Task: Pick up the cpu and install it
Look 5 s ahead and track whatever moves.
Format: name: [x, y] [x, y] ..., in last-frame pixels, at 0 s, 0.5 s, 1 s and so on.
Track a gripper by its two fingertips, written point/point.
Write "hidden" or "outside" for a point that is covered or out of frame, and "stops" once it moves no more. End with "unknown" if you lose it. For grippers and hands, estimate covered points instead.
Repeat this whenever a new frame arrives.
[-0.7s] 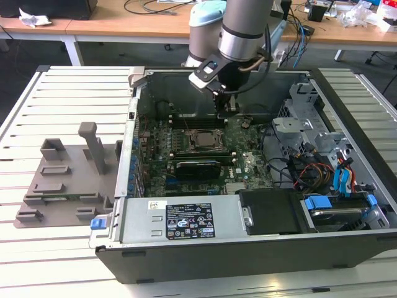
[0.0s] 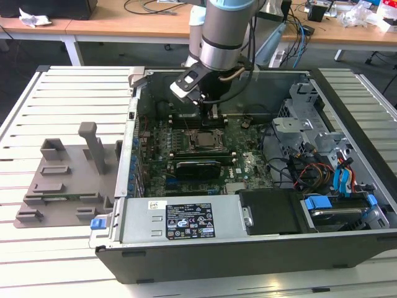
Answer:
gripper: [203, 130]/[203, 130] [198, 134]/[198, 134] [195, 138]/[195, 137] [202, 137]/[202, 137] [208, 136]/[208, 136] [210, 134]/[210, 134] [203, 132]/[202, 132] [198, 134]/[198, 133] [197, 135]/[197, 135] [202, 135]/[202, 135] [206, 135]/[206, 135]

